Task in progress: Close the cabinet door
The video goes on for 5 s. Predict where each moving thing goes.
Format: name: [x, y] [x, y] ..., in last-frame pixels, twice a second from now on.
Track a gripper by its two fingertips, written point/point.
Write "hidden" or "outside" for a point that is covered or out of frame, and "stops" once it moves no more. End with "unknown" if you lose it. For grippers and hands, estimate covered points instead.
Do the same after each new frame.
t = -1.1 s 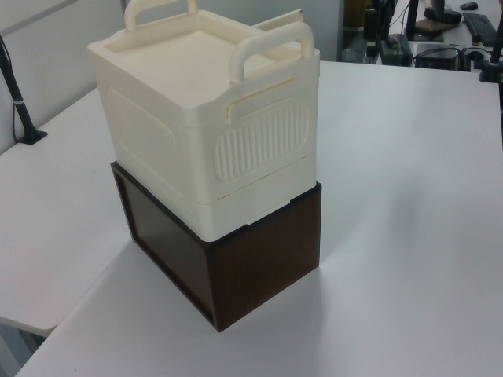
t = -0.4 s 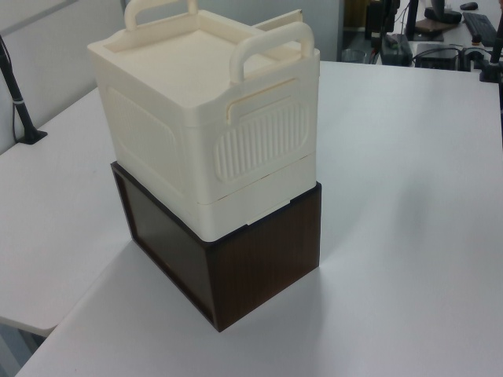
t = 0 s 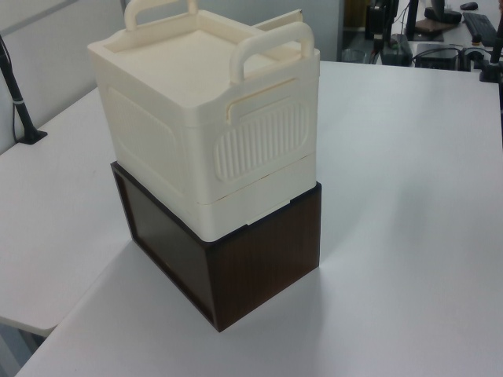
cream plastic cabinet door: [256, 57] [256, 57] [256, 57] [256, 57] [256, 57] [256, 57] [256, 57] [265, 62] [275, 69] [276, 79] hidden
gripper: [385, 41]/[379, 49] [382, 46]/[382, 46] [378, 45]/[378, 46] [349, 32]/[349, 32] [308, 23]/[308, 23] outside [282, 4]/[282, 4] [306, 26]/[306, 26] [317, 31]/[317, 31] [308, 55]/[308, 55] [310, 66]/[310, 66]

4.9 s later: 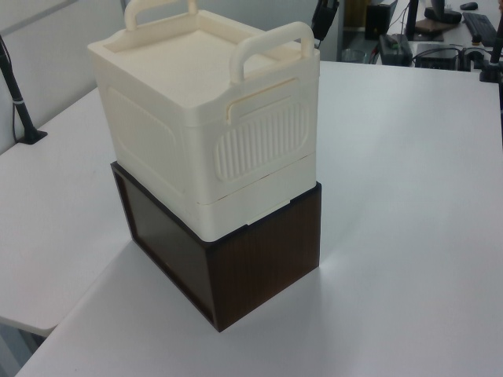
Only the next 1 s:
gripper: [308, 62]/[308, 62] [337, 74]/[337, 74] [366, 57]/[366, 58]

